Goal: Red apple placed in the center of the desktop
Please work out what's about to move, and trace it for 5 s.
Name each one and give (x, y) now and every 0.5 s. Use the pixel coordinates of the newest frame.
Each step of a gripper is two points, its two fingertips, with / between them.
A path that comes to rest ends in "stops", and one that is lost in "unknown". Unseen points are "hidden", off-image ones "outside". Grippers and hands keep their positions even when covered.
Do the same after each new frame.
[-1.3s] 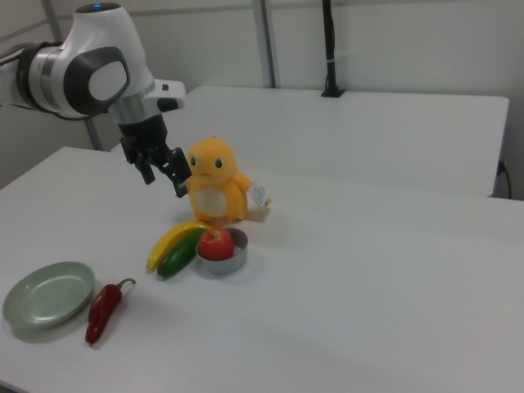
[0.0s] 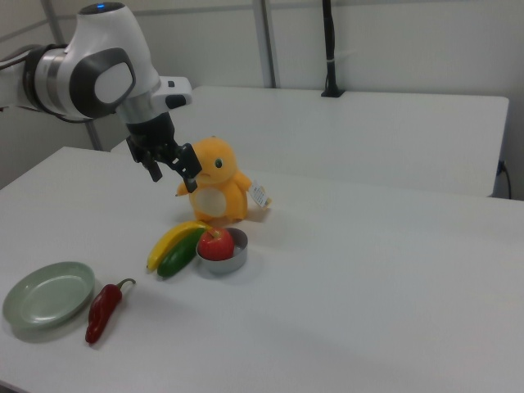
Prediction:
red apple: (216, 246) (216, 246) (216, 246) (216, 246) (215, 244) (211, 238) (207, 231) (202, 234) (197, 262) (191, 287) (190, 282)
gripper: (191, 190)/(159, 180) (209, 204)/(178, 194) (223, 229)/(191, 223) (227, 240)/(196, 235) (229, 245)/(199, 240) (228, 246)/(205, 244) (224, 234)/(201, 232) (210, 230)/(184, 230) (203, 269)/(175, 269) (201, 283)/(173, 283) (193, 277)/(166, 276)

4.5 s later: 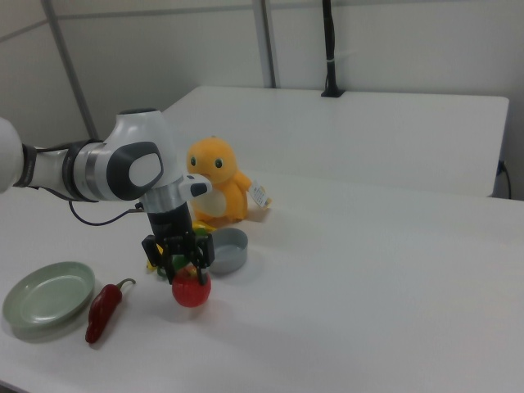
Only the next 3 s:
red apple: (192, 287) (190, 283) (189, 278) stops
gripper: (201, 284)/(174, 283) (193, 276)/(166, 276) (198, 273)/(171, 273) (200, 272)/(168, 272) (209, 238)/(172, 237) (208, 175)/(180, 159) (201, 179)/(170, 166)

